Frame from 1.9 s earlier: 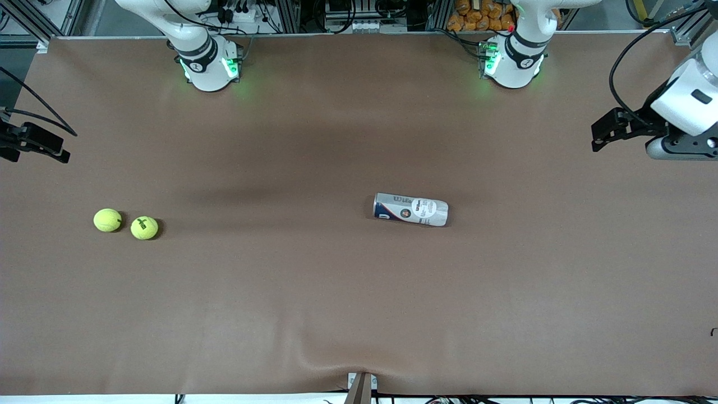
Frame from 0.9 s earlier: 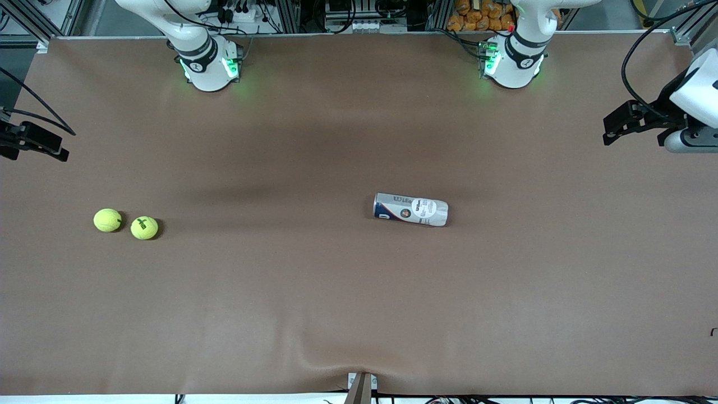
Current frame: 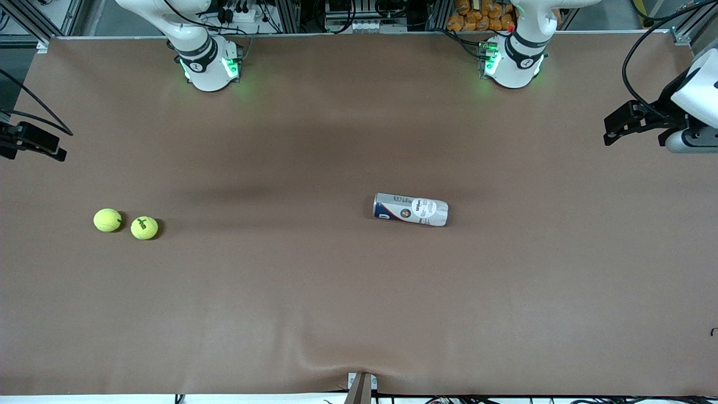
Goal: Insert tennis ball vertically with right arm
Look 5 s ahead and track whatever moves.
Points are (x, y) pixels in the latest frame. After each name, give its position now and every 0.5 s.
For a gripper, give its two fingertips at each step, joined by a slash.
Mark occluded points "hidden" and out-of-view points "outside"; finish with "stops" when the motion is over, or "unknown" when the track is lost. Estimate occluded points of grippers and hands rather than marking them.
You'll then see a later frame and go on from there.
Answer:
robot's left gripper: (610, 142)/(663, 141) (610, 142)/(664, 141) (610, 142)/(664, 141) (610, 142)/(664, 141) (610, 142)/(664, 141) (609, 141)/(663, 141) (608, 142)/(662, 142) (593, 145)/(646, 147) (497, 146)/(541, 158) (439, 148)/(469, 168) (425, 171)/(441, 195)

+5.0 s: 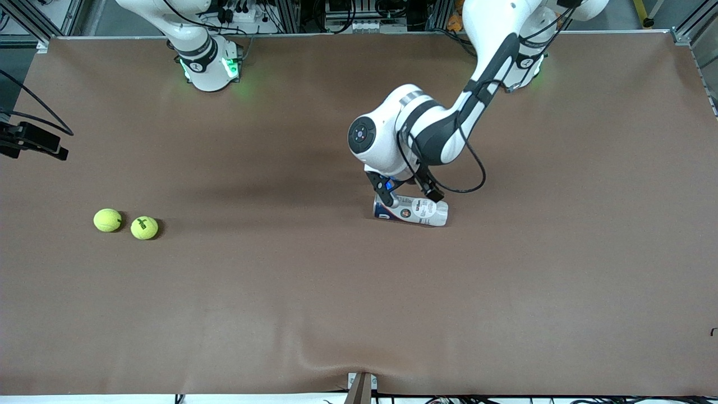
white and blue tennis ball can: (411, 210) (411, 210) (411, 210) (411, 210) (411, 210) (411, 210) (411, 210) (411, 210) (411, 210) (394, 210) (356, 213)
robot's left gripper: (425, 171)/(441, 195) (424, 190)/(430, 219) (431, 194)/(432, 224) (430, 197)/(429, 226) (434, 199)/(433, 227) (431, 198)/(431, 224) (431, 199)/(431, 223) (432, 204)/(431, 221) (431, 204)/(431, 222) (417, 205)/(416, 222) (376, 208)/(377, 225)

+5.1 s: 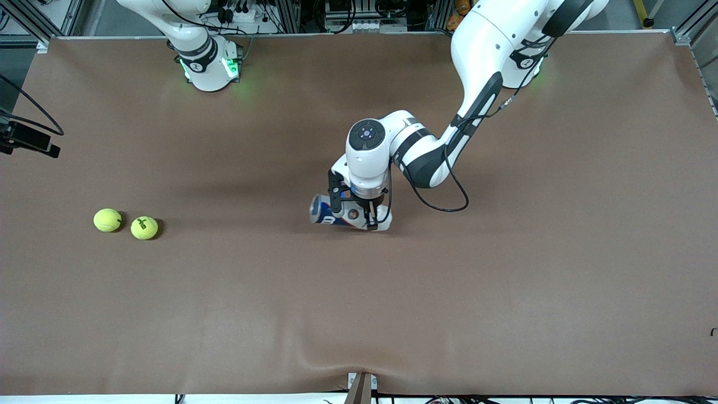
white and blue tennis ball can: (350, 213) (317, 223) (312, 227) (318, 229) (323, 230) (324, 230) (325, 230) (327, 229) stops
yellow tennis ball: (144, 228) (144, 228) (144, 228) (144, 228) (144, 228) (144, 228) (144, 228) (144, 228) (144, 228) (148, 226) (180, 219)
robot's left gripper: (369, 210)/(372, 227) (327, 223)/(335, 240) (312, 231)/(323, 247) (318, 233)/(330, 248) (322, 233)/(334, 248) (324, 230)/(338, 246) stops
robot's right gripper: (14, 150)/(57, 153) (10, 148)/(53, 151) (10, 148)/(53, 151) (11, 148)/(53, 151) (21, 158)/(63, 160) (87, 212)/(121, 212) (106, 222)/(136, 221) (122, 224)/(150, 224) (130, 227)/(157, 227) (132, 225)/(152, 224) (154, 217)/(174, 222)

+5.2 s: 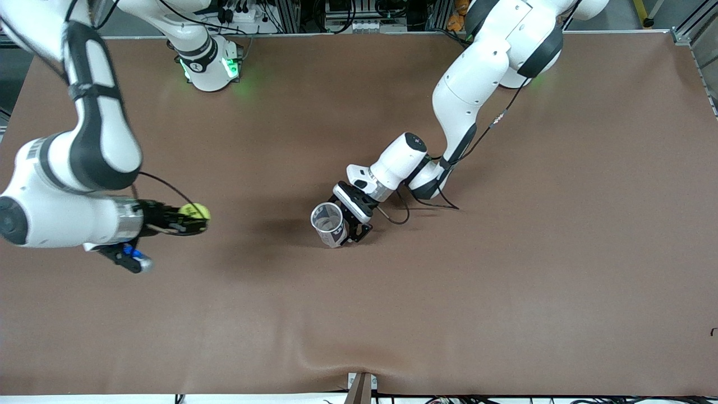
yellow tennis ball: (194, 217) (285, 199) (321, 204) (320, 210) (321, 211) (323, 220) (325, 227) stops
robot's right gripper: (187, 212)/(207, 222) (275, 192)/(294, 208) (312, 198)/(329, 215) (310, 204)/(327, 221) (311, 205)/(328, 222) (307, 201)/(332, 224) (237, 206)/(264, 231) (123, 216)/(157, 228) (85, 214)/(120, 218) (80, 213)/(111, 212) (85, 217)/(116, 215)

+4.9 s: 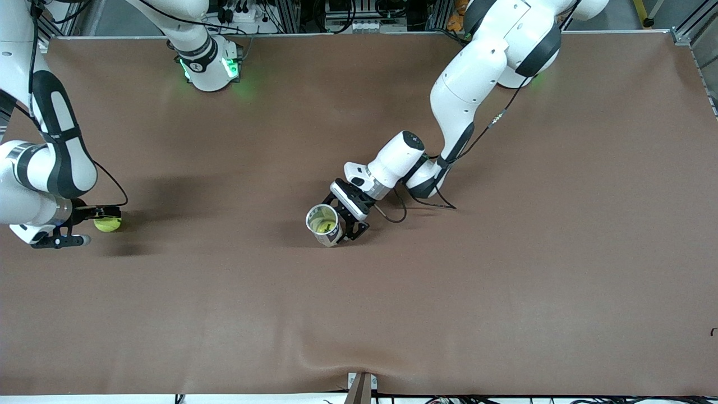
yellow tennis ball: (108, 220) (107, 220) (105, 220) (106, 218) (152, 215) (231, 211) (310, 202) (326, 211) (326, 215) (325, 221) (324, 224)
robot's right gripper: (85, 216)/(116, 214) (87, 219)/(117, 216) (90, 219)/(114, 216) (95, 215)/(114, 213) (111, 213)/(131, 215) (218, 202)/(235, 216) (299, 194)/(314, 211) (322, 202)/(336, 220) (316, 208)/(329, 226) (312, 203)/(332, 230) (298, 203)/(319, 230)

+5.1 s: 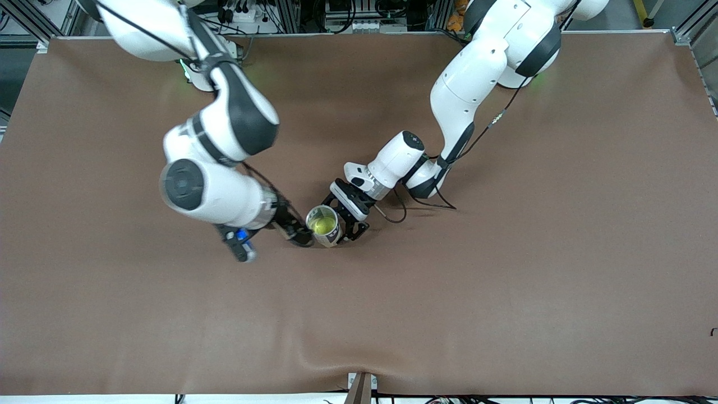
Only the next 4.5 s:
robot's left gripper: (321, 223)/(337, 243) (320, 221)/(339, 243) (320, 220)/(339, 242) (327, 212)/(346, 234) (345, 208)/(365, 230) (377, 218)/(401, 239) (413, 206)/(441, 226) (448, 206)/(483, 224) (493, 210)/(533, 225) (520, 210)/(562, 224)
robot's right gripper: (289, 205)/(311, 232) (193, 228)/(222, 249) (114, 224)/(147, 232) (47, 167)/(88, 170) (35, 126)/(81, 130) (33, 128)/(82, 129) (30, 135)/(79, 136) (29, 141)/(79, 141) (32, 144)/(81, 145) (39, 145)/(86, 145)

